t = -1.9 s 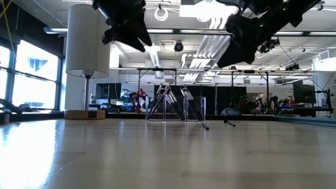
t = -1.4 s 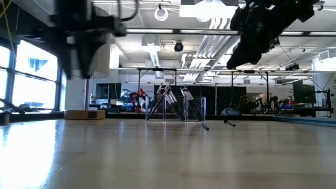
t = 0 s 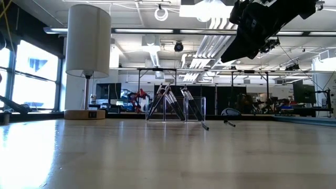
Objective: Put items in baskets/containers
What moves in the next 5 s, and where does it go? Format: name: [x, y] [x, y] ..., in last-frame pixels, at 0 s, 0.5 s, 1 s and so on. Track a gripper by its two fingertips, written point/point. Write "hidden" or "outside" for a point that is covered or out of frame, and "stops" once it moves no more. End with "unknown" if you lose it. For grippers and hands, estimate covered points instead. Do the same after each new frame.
slim black makeup brush: hidden hidden hidden [134, 78] [166, 59] [159, 76] [156, 91] [157, 96] [156, 100] stops
robot's left gripper: outside outside outside [113, 72]/[113, 72] [178, 28]/[178, 28] [159, 61]/[159, 61] [161, 72]/[161, 72] [162, 75]/[163, 74] [163, 62]/[167, 56] [155, 58]/[157, 57] [139, 64]/[139, 64]
robot's right gripper: [222, 58]/[222, 61] [221, 58]/[221, 61] [222, 58]/[221, 60] [228, 52]/[226, 56] [228, 51]/[227, 55] [223, 54]/[225, 57] [222, 54]/[225, 56] [219, 53]/[222, 56] [220, 54]/[223, 55] [223, 55]/[225, 56] [227, 87]/[232, 88]

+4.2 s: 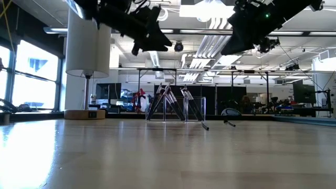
black makeup brush with fluffy tip: [229, 123] [229, 123] [229, 123] [229, 123] [237, 123] [243, 112] [218, 78] [191, 72] [178, 94] [177, 97] [181, 103]
robot's left gripper: [168, 49]/[171, 45] [146, 63]/[146, 63] [132, 62]/[132, 62] [119, 68]/[119, 68] [113, 72]/[113, 72] [115, 71]/[115, 71] [119, 68]/[119, 68] [119, 69]/[119, 69] [119, 68]/[119, 68] [121, 67]/[121, 67] [126, 64]/[126, 64]
robot's right gripper: [222, 54]/[224, 54] [223, 65]/[226, 65] [228, 98]/[233, 100] [222, 110]/[227, 110] [228, 124]/[233, 124] [245, 120]/[245, 119] [223, 81]/[223, 81] [184, 43]/[184, 43] [176, 73]/[176, 73] [182, 62]/[184, 65] [197, 47]/[199, 50]

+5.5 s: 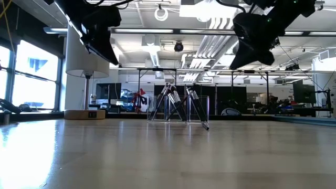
slim black makeup brush: [205, 126] [205, 126] [205, 126] [196, 125] [190, 124] [189, 124] [188, 124] [188, 123] [187, 118] [176, 95] [161, 80]
robot's left gripper: [118, 64]/[118, 64] [115, 60]/[115, 60] [107, 65]/[107, 65] [104, 66]/[104, 66] [104, 66]/[104, 66] [105, 65]/[105, 65] [106, 64]/[106, 64] [116, 59]/[116, 59] [119, 58]/[119, 58] [133, 79]/[131, 79] [147, 77]/[143, 81]
robot's right gripper: [230, 68]/[230, 68] [237, 87]/[237, 87] [210, 100]/[211, 100] [208, 129]/[215, 128] [223, 120]/[226, 120] [224, 114]/[227, 113] [223, 125]/[223, 124] [216, 132]/[216, 131] [218, 121]/[218, 121] [200, 87]/[200, 87] [190, 76]/[190, 76]

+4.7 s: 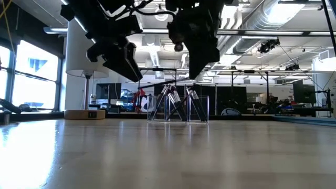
slim black makeup brush: [168, 82] [157, 78] [153, 78] [150, 78] [151, 72] [155, 62] [160, 53] [169, 25] [171, 20] [172, 21] [180, 37]
robot's left gripper: [141, 79]/[138, 81] [147, 77]/[144, 80] [146, 77]/[144, 79] [143, 83]/[142, 83] [141, 84]/[141, 84] [137, 88]/[136, 88] [159, 57]/[159, 57] [174, 28]/[174, 27] [175, 18]/[175, 17] [175, 17]/[175, 16] [172, 25]/[172, 15]
robot's right gripper: [194, 79]/[194, 79] [184, 74]/[184, 74] [177, 71]/[177, 71] [174, 70]/[174, 70] [169, 67]/[170, 67] [172, 51]/[176, 57] [208, 51]/[212, 56] [193, 2]/[195, 9] [175, 6]/[177, 14] [170, 7]/[170, 8] [173, 28]/[174, 28]

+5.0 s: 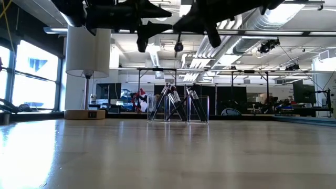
slim black makeup brush: [180, 37] [195, 69] [202, 87] [197, 98] [195, 102] stops
robot's left gripper: [172, 25]/[172, 15] [161, 32]/[161, 21] [160, 37]/[160, 26] [160, 37]/[160, 26] [149, 24]/[149, 21] [122, 31]/[122, 31] [91, 26]/[91, 26] [79, 36]/[79, 36] [78, 39]/[78, 39] [81, 40]/[81, 40] [86, 47]/[86, 47]
robot's right gripper: [173, 28]/[174, 28] [187, 58]/[188, 58] [195, 74]/[195, 74] [192, 70]/[197, 73] [201, 42]/[202, 44] [205, 40]/[205, 40] [204, 39]/[204, 39] stops

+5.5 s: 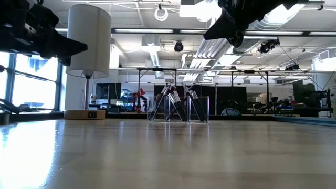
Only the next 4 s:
robot's right gripper: [205, 37]/[205, 37] [217, 52]/[217, 52] [252, 38]/[252, 38] [275, 48]/[275, 48] [274, 51]/[274, 51] stops

